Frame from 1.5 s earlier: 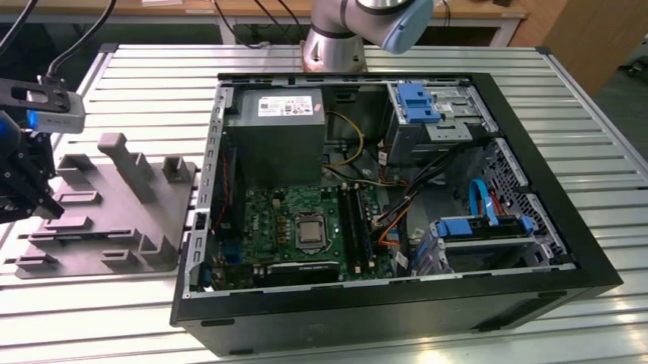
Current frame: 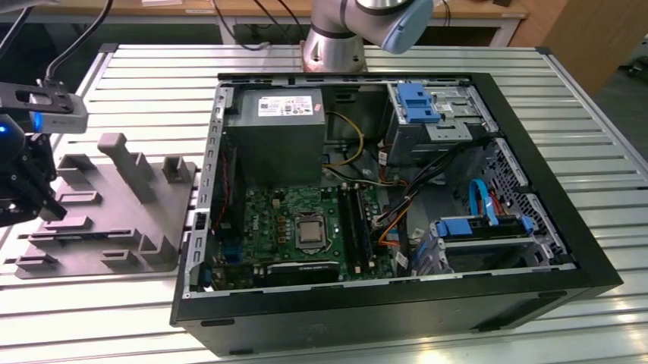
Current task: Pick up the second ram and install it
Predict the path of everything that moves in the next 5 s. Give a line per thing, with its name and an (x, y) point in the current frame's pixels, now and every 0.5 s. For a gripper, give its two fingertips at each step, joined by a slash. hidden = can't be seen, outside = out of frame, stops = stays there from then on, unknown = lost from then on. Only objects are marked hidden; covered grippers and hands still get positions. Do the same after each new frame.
gripper: (61, 224)/(60, 224) (62, 226)/(62, 226) (65, 228)/(65, 228) (68, 229)/(67, 229) (70, 231)/(70, 232) (71, 232)/(71, 232) (69, 229)/(69, 230) (70, 231)/(70, 232) (70, 231)/(70, 232) (72, 227)/(68, 237) (74, 224)/(67, 241)

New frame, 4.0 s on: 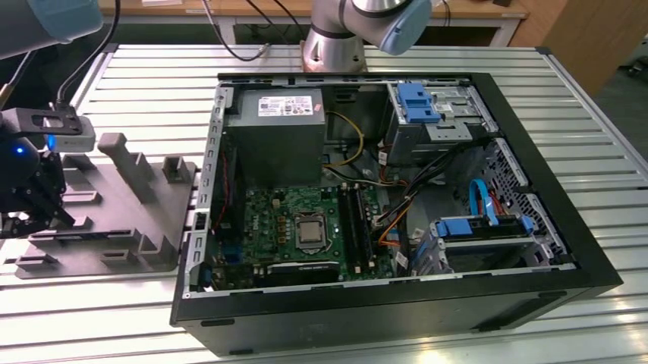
gripper: (70, 231)/(70, 232) (72, 227)/(68, 237) (74, 224)/(67, 241) (77, 227)/(71, 243) (78, 228)/(72, 244) (80, 229)/(74, 246) stops

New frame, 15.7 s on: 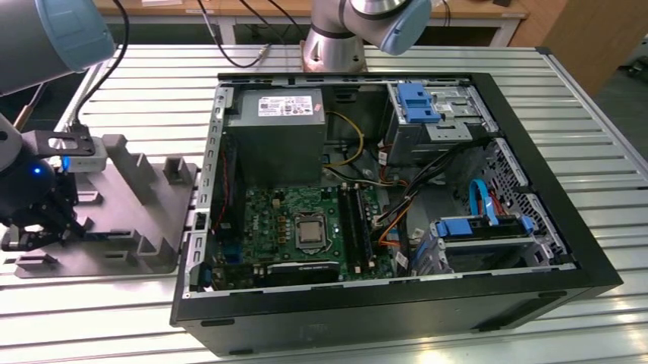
gripper: (82, 241)/(81, 242) (82, 240)/(81, 241) (81, 240)/(80, 241) (81, 240)/(80, 241) (81, 240)/(80, 241) (80, 239)/(80, 241) (79, 239)/(79, 240) (79, 239)/(79, 240) (79, 239)/(79, 240) (76, 236)/(75, 237) (71, 232)/(71, 233)

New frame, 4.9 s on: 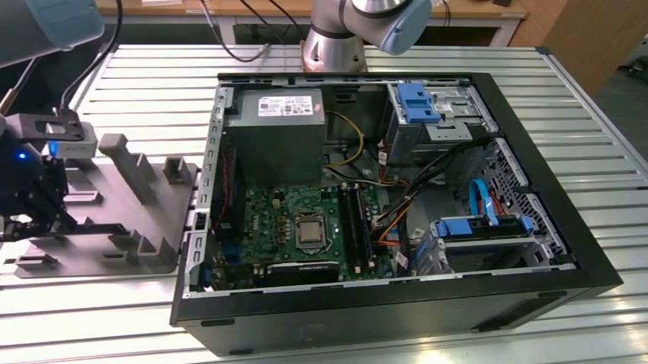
RAM stick: (74, 230) (70, 226) (66, 222) (62, 218) (58, 214) (53, 209) (48, 203) (42, 198) (37, 193) (32, 188) (28, 185)
gripper: (72, 233)/(72, 234) (67, 229)/(67, 230) (63, 226)/(63, 227) (58, 222)/(58, 223) (53, 217)/(53, 218) (47, 213)/(47, 214) (41, 207)/(40, 208) (35, 203)/(34, 204) (29, 198)/(28, 199) (23, 193)/(23, 194) (18, 189)/(17, 190)

